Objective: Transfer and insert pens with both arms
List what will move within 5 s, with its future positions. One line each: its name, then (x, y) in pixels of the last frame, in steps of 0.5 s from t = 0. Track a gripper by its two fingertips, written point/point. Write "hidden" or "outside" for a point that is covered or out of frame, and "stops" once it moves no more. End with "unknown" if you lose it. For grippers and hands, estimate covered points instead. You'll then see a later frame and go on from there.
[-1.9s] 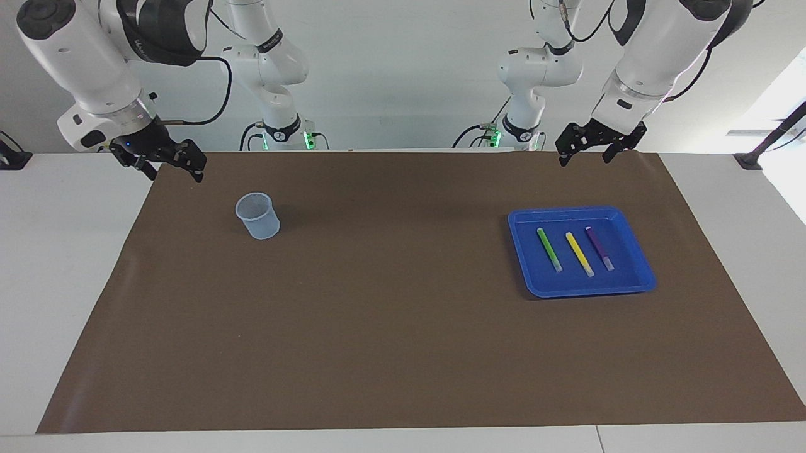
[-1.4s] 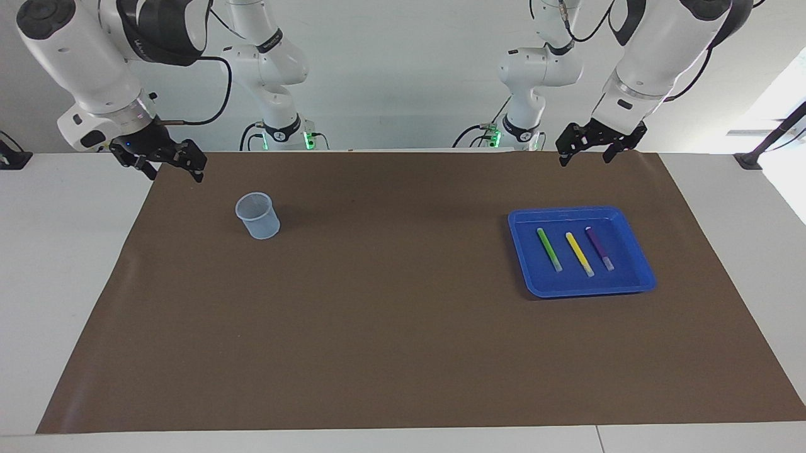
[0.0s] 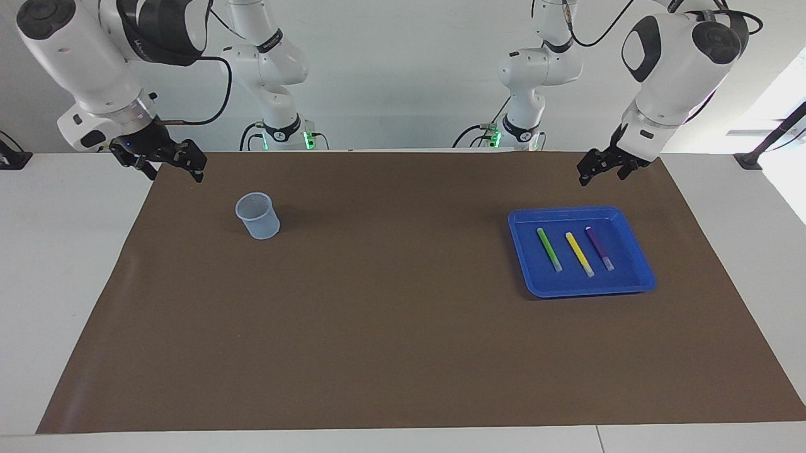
purple pen: (600, 248) (600, 248) (600, 248) (600, 248) (600, 248) (600, 248) (600, 249) (606, 247) (608, 235) (563, 214) (512, 193)
robot's left gripper: (584, 182)/(619, 176) (600, 207)/(634, 203) (594, 239)/(626, 236) (592, 249)/(619, 247) (589, 255)/(614, 253) (594, 256)/(607, 255) (598, 256)/(604, 256) (604, 256)/(610, 255) (608, 242)/(615, 241) (563, 222)/(568, 219) (503, 194)/(507, 190)

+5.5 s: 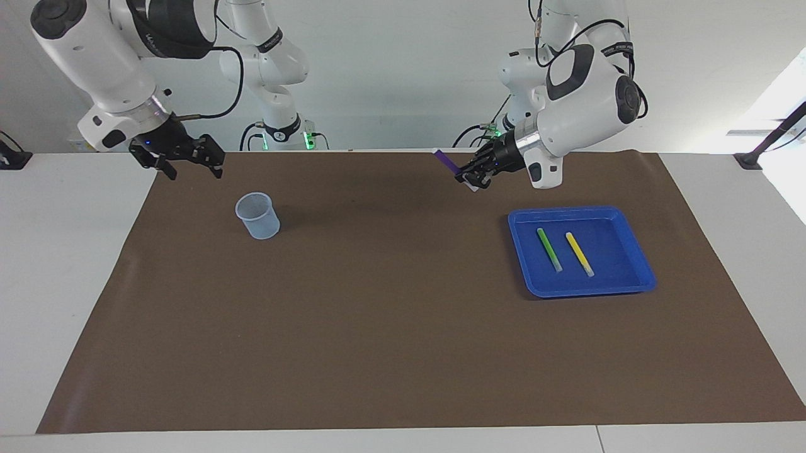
purple pen: (457, 171) (412, 164) (390, 165) (384, 168) (385, 169) (385, 169) (385, 170) (382, 170) (300, 177) (254, 187) (248, 200)
robot's left gripper: (458, 179)/(461, 174) (412, 171)/(413, 165) (390, 173)/(389, 167) (387, 175)/(385, 169) (387, 176)/(385, 170) (387, 177)/(385, 171) (388, 178)/(386, 172) (389, 181)/(385, 170) (400, 191)/(387, 157) (414, 199)/(402, 167) (449, 209)/(446, 180)
robot's right gripper: (174, 176)/(216, 175) (255, 169)/(290, 156) (321, 162)/(355, 149) (352, 162)/(384, 152) (359, 162)/(383, 154) (364, 167)/(384, 160) (370, 168)/(380, 164) (369, 168)/(376, 166) (293, 178)/(300, 175) (244, 186)/(252, 184) (240, 202)/(247, 200)

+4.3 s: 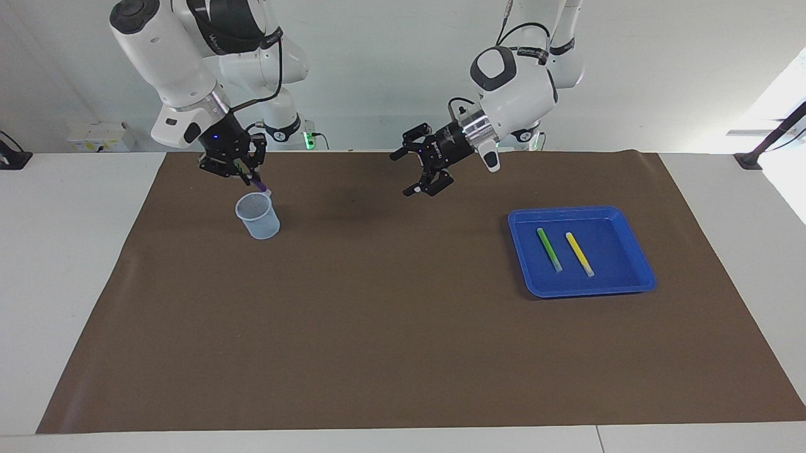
purple pen: (256, 181) (250, 195) (250, 209) (257, 221) stops
yellow pen: (579, 254) (579, 254) (579, 254) (579, 254) (579, 254) (579, 254) (579, 254) (579, 255) (581, 253) (583, 241) (538, 220)
robot's left gripper: (404, 193)/(391, 160) (437, 207)/(430, 177) (469, 210)/(473, 184) (515, 216)/(536, 198) (571, 224)/(603, 217) (566, 246)/(597, 244) (565, 253)/(587, 252) (571, 254)/(581, 254) (576, 254)/(582, 254) (582, 238)/(588, 237) (533, 222)/(537, 218)
robot's right gripper: (252, 182)/(259, 179) (242, 198)/(249, 196) (236, 204)/(242, 202) (232, 207)/(251, 201) (233, 198)/(269, 183) (290, 182)/(320, 170) (309, 180)/(336, 167) (321, 183)/(347, 172) (333, 180)/(356, 169) (359, 175)/(385, 161) (361, 174)/(387, 161)

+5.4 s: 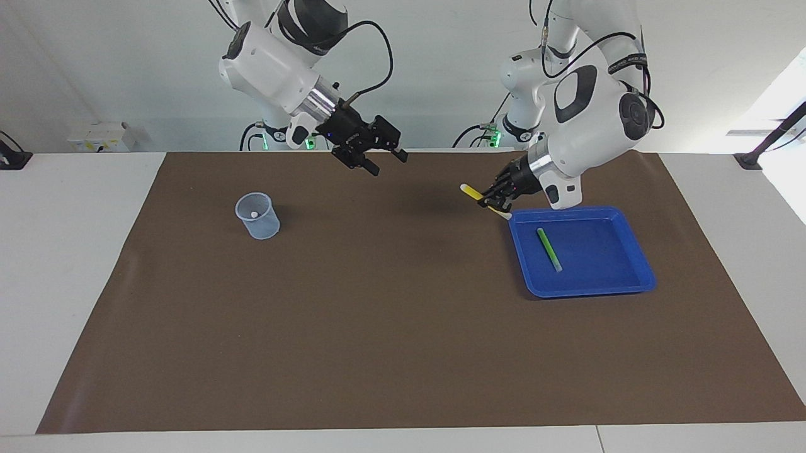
yellow pen: (486, 201) (446, 189) (429, 186) (428, 187) (428, 188) (428, 189) (412, 191) (330, 191) (254, 195) (249, 199) (252, 201)
robot's left gripper: (481, 205)/(483, 199) (443, 191)/(444, 185) (425, 190)/(425, 184) (425, 192)/(425, 186) (425, 192)/(425, 186) (426, 193)/(426, 187) (429, 201)/(428, 180) (454, 215)/(453, 184) (492, 219)/(505, 196) (521, 222)/(552, 213) (534, 238)/(567, 236)
robot's right gripper: (379, 172)/(405, 159) (398, 177)/(423, 165) (408, 179)/(430, 170) (413, 179)/(427, 173) (411, 180)/(424, 175) (414, 181)/(419, 179) (405, 184)/(411, 182) (319, 178)/(326, 175) (243, 190)/(250, 187) (242, 195)/(249, 192) (246, 200)/(252, 197)

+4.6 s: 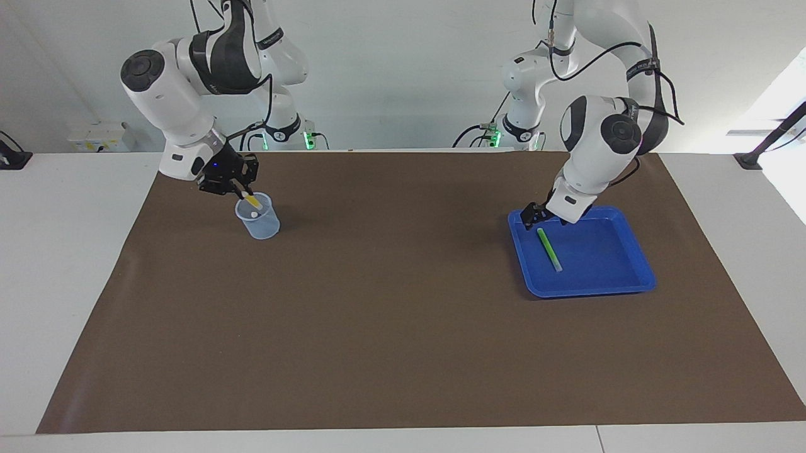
yellow pen: (251, 199) (253, 202) (256, 213) stops
green pen: (549, 249) (549, 249) (549, 249) (549, 249) (550, 249) (549, 240) (521, 219) (468, 196) (437, 187) (422, 188) (415, 186)
robot's left gripper: (528, 228)/(561, 223) (533, 241)/(565, 239) (530, 249)/(556, 248) (539, 252)/(555, 251) (545, 254)/(551, 253) (553, 245)/(559, 245) (520, 225)/(524, 221) (465, 201)/(466, 195) (431, 194)/(431, 188) (423, 193)/(423, 187) (417, 192)/(417, 186)
robot's right gripper: (243, 196)/(250, 193) (247, 200)/(254, 197) (231, 198)/(264, 183) (281, 180)/(315, 166) (315, 171)/(340, 156) (323, 170)/(348, 155) (348, 172)/(372, 155) (360, 172)/(385, 156) (382, 169)/(408, 154) (387, 170)/(412, 155) (388, 181)/(409, 169)

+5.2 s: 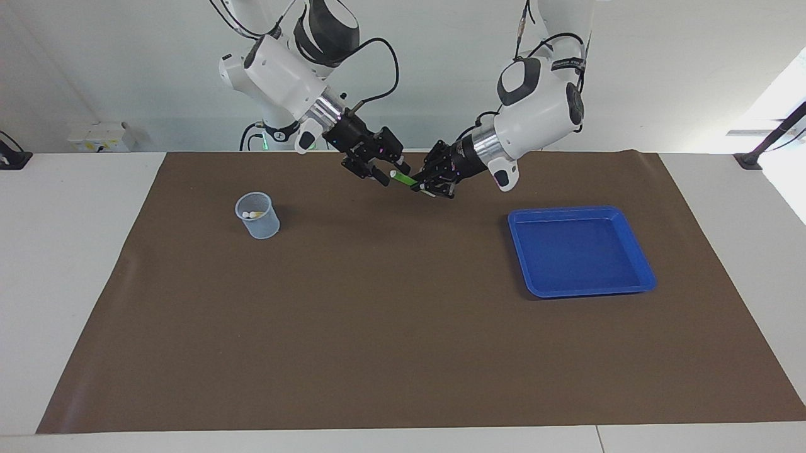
green pen: (412, 184) (404, 180) (404, 180) (404, 180) (404, 180) (404, 181) (385, 180) (296, 188) (251, 203) (254, 204) (254, 216)
robot's left gripper: (412, 189)/(412, 183) (405, 185)/(405, 179) (405, 185)/(405, 179) (405, 186)/(405, 179) (406, 186)/(405, 180) (406, 186)/(406, 180) (412, 196)/(409, 172) (424, 203)/(419, 171) (445, 212)/(439, 182) (443, 210)/(442, 182) (492, 222)/(501, 199)
robot's right gripper: (389, 183)/(408, 172) (391, 184)/(409, 175) (394, 182)/(411, 173) (397, 180)/(411, 172) (397, 180)/(410, 173) (400, 180)/(405, 177) (385, 179)/(390, 177) (276, 190)/(283, 187) (245, 202)/(252, 199) (250, 203)/(256, 200) (234, 205)/(257, 196)

